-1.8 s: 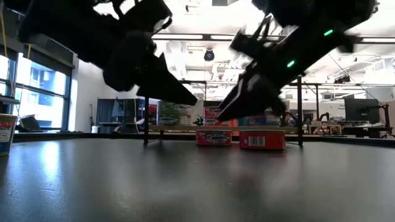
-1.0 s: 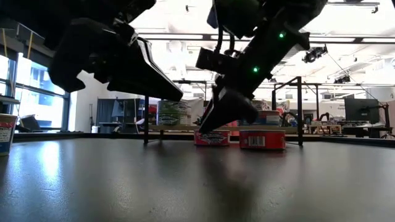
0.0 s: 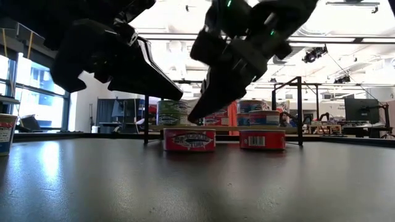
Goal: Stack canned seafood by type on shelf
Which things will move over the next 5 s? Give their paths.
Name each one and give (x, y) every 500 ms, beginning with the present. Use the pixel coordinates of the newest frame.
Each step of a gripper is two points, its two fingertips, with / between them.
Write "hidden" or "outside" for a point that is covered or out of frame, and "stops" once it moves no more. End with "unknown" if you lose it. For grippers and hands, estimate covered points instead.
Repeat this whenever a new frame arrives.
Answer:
red tuna can: (189, 139) (188, 140) (193, 140) (195, 133) (199, 125) (217, 105) (221, 97) (221, 109) (220, 118) stops
left gripper: (180, 99)/(182, 94) (180, 120)/(185, 110) (181, 136)/(186, 128) (196, 120)/(194, 115) (207, 97)/(209, 94) (178, 103)/(179, 99) (145, 99)/(147, 96) (136, 88)/(138, 85) (135, 86)/(138, 83) (140, 88)/(143, 84) (161, 96)/(165, 91)
right gripper: (191, 121)/(188, 118) (222, 121)/(219, 118) (225, 117)/(221, 113) (229, 117)/(211, 94) (217, 142)/(213, 104) (227, 120)/(230, 90) (223, 108)/(228, 87) (220, 118)/(225, 101) (217, 116)/(218, 107) (235, 90)/(234, 88) (304, 104)/(302, 102)

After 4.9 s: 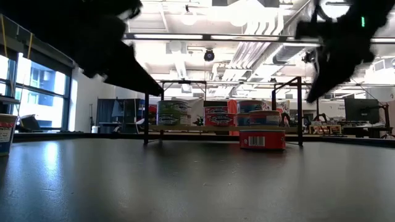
red tuna can: (262, 139) (251, 139) (239, 139) (224, 139) (204, 139) (194, 139) (197, 139) (201, 139) (208, 134) (212, 125) (217, 106)
left gripper: (159, 96)/(162, 91) (173, 96)/(176, 91) (186, 96)/(189, 91) (187, 95)/(190, 90) (186, 100)/(189, 94) (180, 129)/(184, 119) (186, 129)/(191, 123) (192, 132)/(196, 125) (199, 126)/(202, 119) (209, 107)/(210, 101) (199, 96)/(201, 91)
right gripper: (309, 102)/(307, 100) (285, 112)/(283, 109) (260, 121)/(258, 118) (258, 139)/(257, 136) (231, 148)/(228, 145) (225, 141)/(222, 137) (241, 73)/(239, 69) (249, 52)/(246, 47) (249, 81)/(243, 68) (249, 118)/(240, 93) (246, 116)/(240, 88)

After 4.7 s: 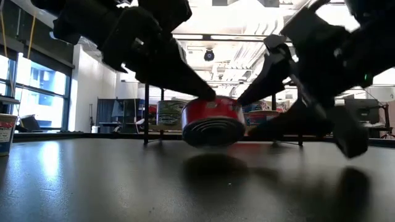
red tuna can: (214, 121) (219, 96) (225, 71) (227, 57) (217, 91) (220, 101) (220, 103) (220, 104) stops
left gripper: (212, 99)/(214, 94) (191, 94)/(192, 90) (169, 90)/(171, 86) (148, 86)/(150, 83) (128, 83)/(131, 80) (127, 84)/(130, 81) (128, 84)/(130, 80) (122, 83)/(125, 79) (95, 78)/(101, 74) (67, 74)/(76, 69) outside
right gripper: (249, 133)/(238, 102) (244, 105)/(240, 78) (239, 77)/(243, 54) (232, 61)/(241, 42) (220, 97)/(225, 80) (221, 109)/(225, 92) (214, 111)/(225, 93) (216, 111)/(229, 93) (233, 109)/(238, 97) (249, 106)/(247, 100) (246, 104)/(242, 99)

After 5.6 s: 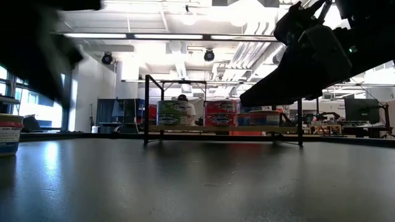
blue Wild Planet can: (4, 135) (5, 135) (34, 135) (82, 135) (130, 136) (151, 136) (173, 131) (182, 127) (172, 136) (166, 138) (164, 138)
left gripper: (60, 107)/(68, 104) outside outside outside (117, 114)/(131, 107) (136, 132)/(142, 121) (166, 115)/(169, 109) (186, 95)/(188, 90) (195, 85)/(198, 80) (178, 79)/(183, 74) (168, 122)/(178, 112)
right gripper: (243, 104)/(240, 98) (243, 104)/(240, 98) (243, 104)/(240, 98) (243, 104)/(240, 98) (243, 104)/(240, 98) (246, 94)/(238, 90) (241, 84)/(228, 77) (222, 103)/(211, 82) (202, 125)/(195, 98) (208, 116)/(208, 94) (221, 101)/(224, 80)

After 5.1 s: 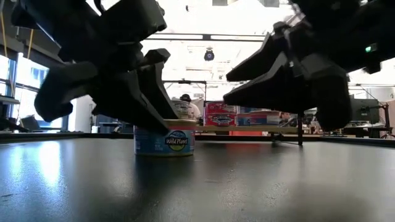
blue Wild Planet can: (164, 138) (185, 137) (203, 125) (217, 116) (241, 90) (267, 66) (267, 94) (265, 98) (265, 101) stops
left gripper: (167, 133)/(178, 122) (183, 123)/(187, 117) (202, 103)/(205, 97) (205, 82)/(208, 78) (184, 76)/(187, 73) (171, 86)/(173, 83) stops
right gripper: (224, 99)/(227, 77) (225, 102)/(225, 75) (223, 123)/(219, 83) (224, 134)/(223, 89) (246, 102)/(251, 70) (269, 71)/(276, 50) (267, 99)/(270, 81) (267, 107)/(269, 88) (259, 109)/(269, 90) (268, 109)/(271, 92) (266, 94)/(265, 89)

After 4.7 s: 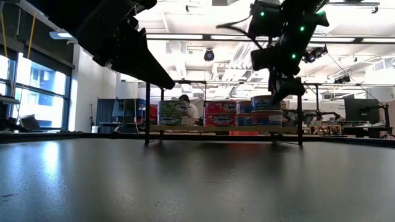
blue Wild Planet can: (267, 103) (267, 103) (262, 103) stops
left gripper: (171, 89)/(174, 85) (172, 88)/(175, 84) (172, 88)/(175, 84) (173, 87)/(176, 83) (172, 87)/(175, 83) (162, 76)/(165, 72) (155, 70)/(159, 65) (155, 70)/(158, 66) (159, 66)/(162, 62) (166, 61)/(169, 57) (173, 52)/(175, 48)
right gripper: (273, 103)/(272, 93) (261, 88)/(260, 86) (266, 102)/(265, 101) (263, 98)/(262, 96) (245, 86)/(244, 84) (224, 93)/(222, 92) (216, 98)/(214, 96) (241, 63)/(239, 61) outside outside outside

